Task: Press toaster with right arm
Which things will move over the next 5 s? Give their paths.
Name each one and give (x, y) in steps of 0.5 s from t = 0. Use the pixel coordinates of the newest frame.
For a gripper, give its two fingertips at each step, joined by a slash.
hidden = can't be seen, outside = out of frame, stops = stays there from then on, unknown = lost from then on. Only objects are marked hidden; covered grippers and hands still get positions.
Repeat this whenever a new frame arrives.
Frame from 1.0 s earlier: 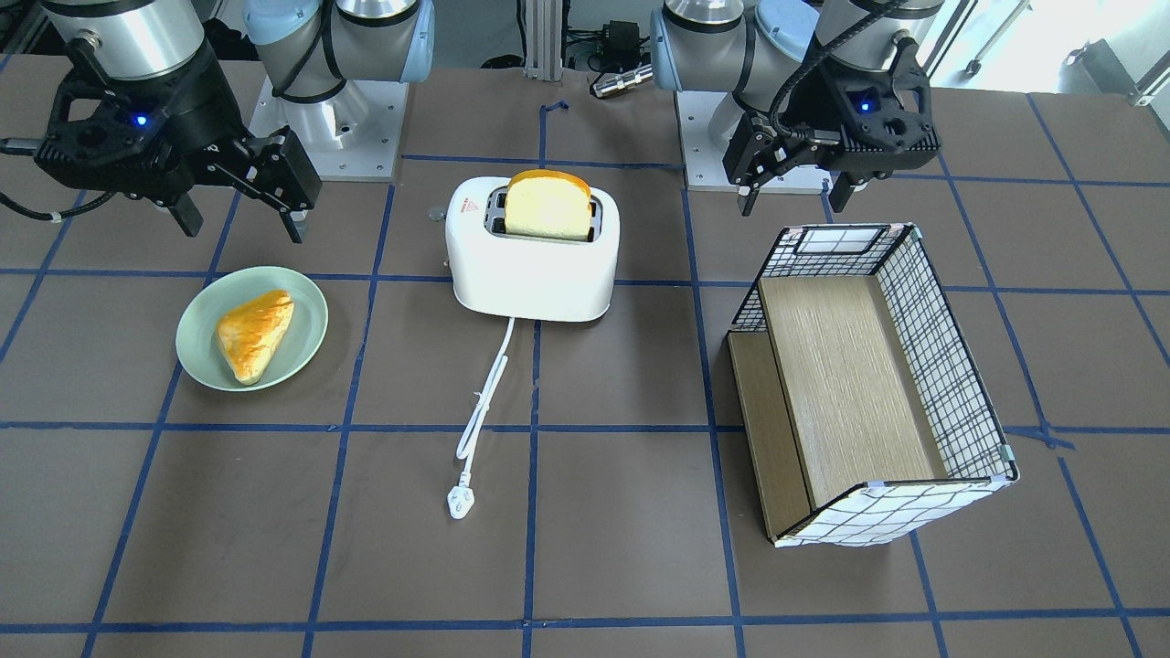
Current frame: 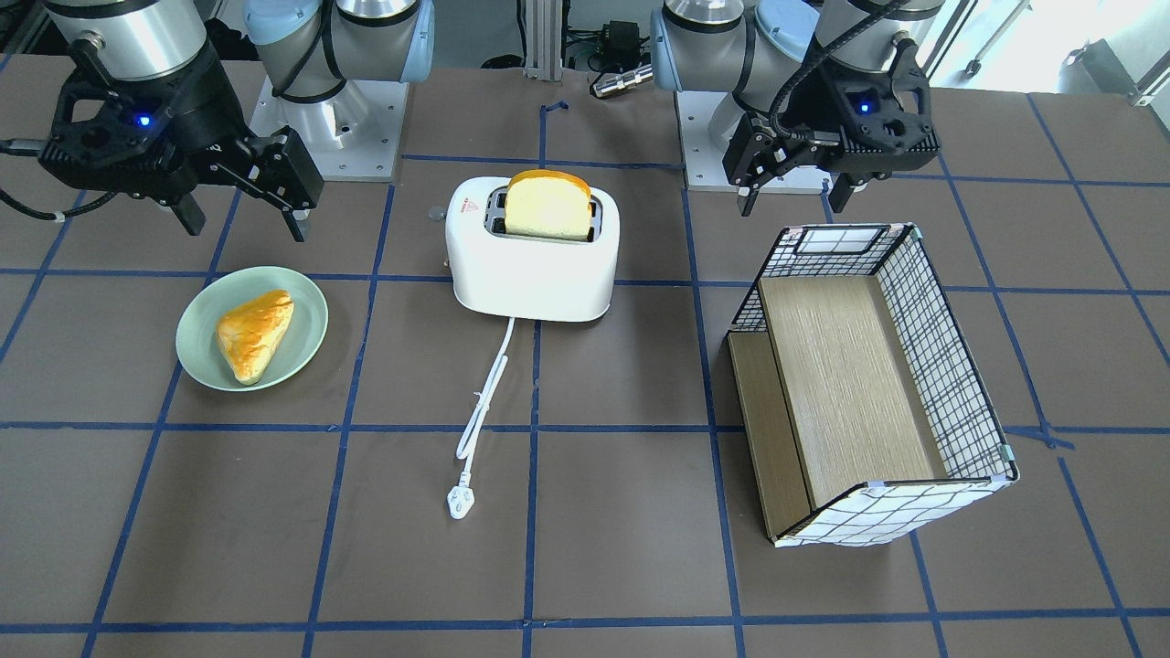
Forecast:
robot's right gripper: (300, 234)/(203, 227) (313, 184)/(227, 174) (305, 126)/(294, 125) (341, 112)/(341, 112) (375, 149)/(375, 149) (403, 184)/(403, 184) (425, 192)/(425, 192) (428, 200)/(428, 200) (436, 207)/(436, 207) (437, 215)/(437, 215) (438, 224)/(438, 224)

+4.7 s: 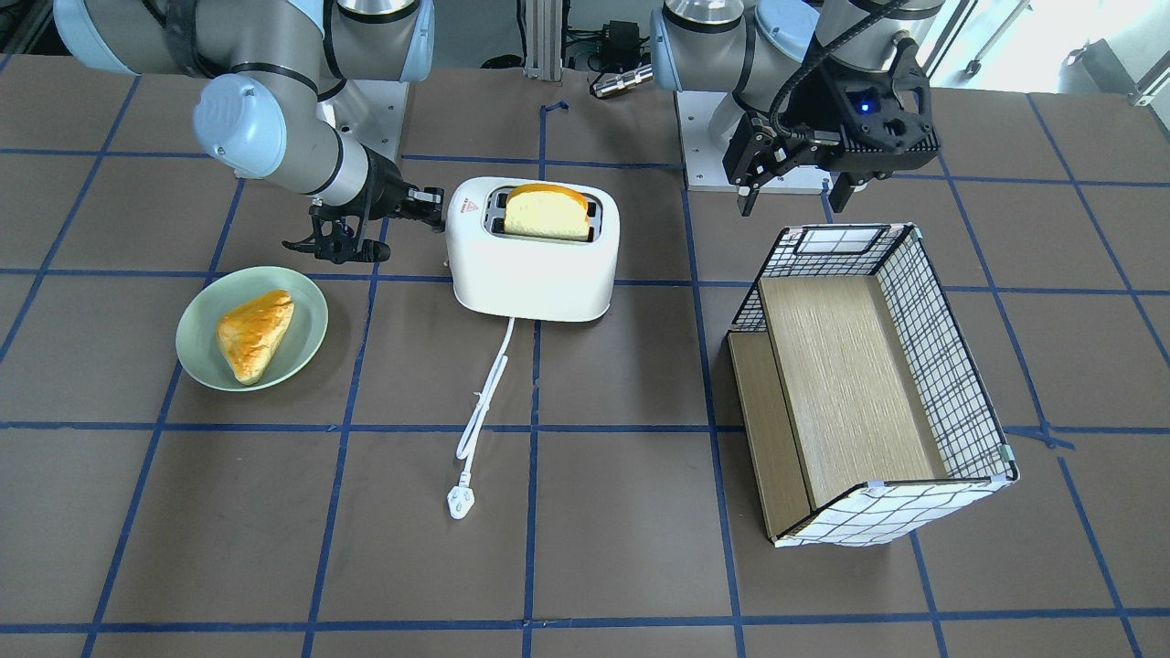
robot's right gripper: (437, 219)/(437, 219) (439, 229)/(439, 229) (440, 235)/(439, 235) (433, 237)/(432, 237) (412, 236)/(412, 236) (375, 225)/(374, 225) (330, 228)/(293, 224) (303, 224)/(207, 217) (313, 201)/(214, 196) (334, 210)/(238, 210) (328, 232)/(229, 232)

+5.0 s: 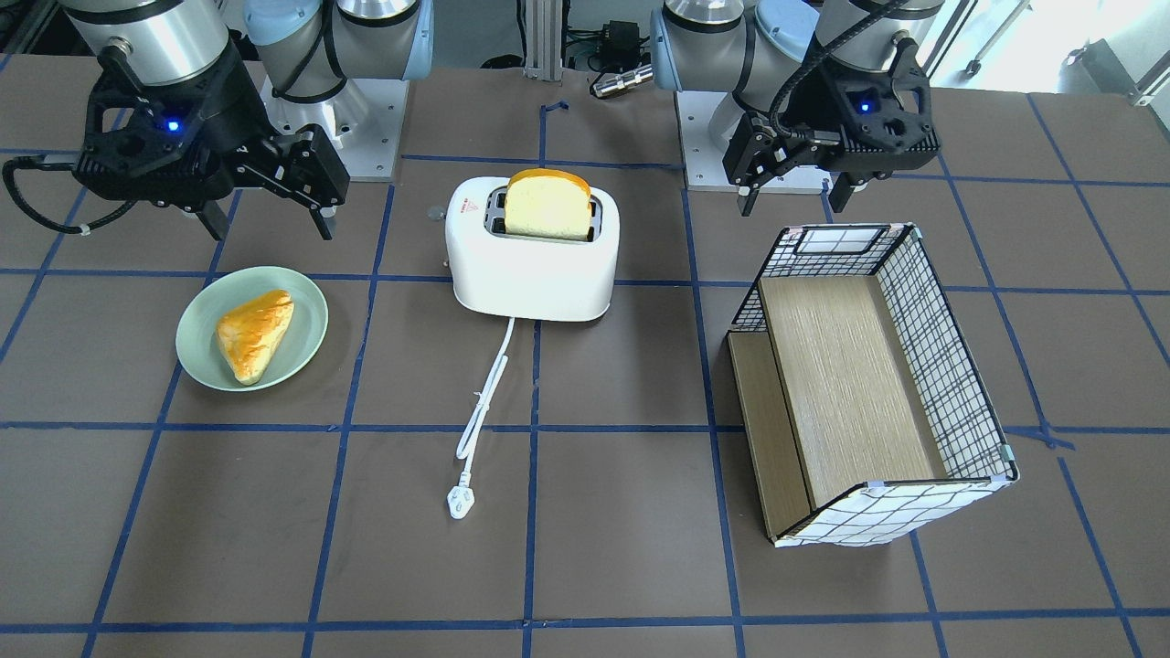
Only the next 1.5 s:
robot's right gripper: (326, 232)/(227, 232) (305, 237)/(204, 235) (299, 232)/(199, 227) (309, 226)/(211, 222)

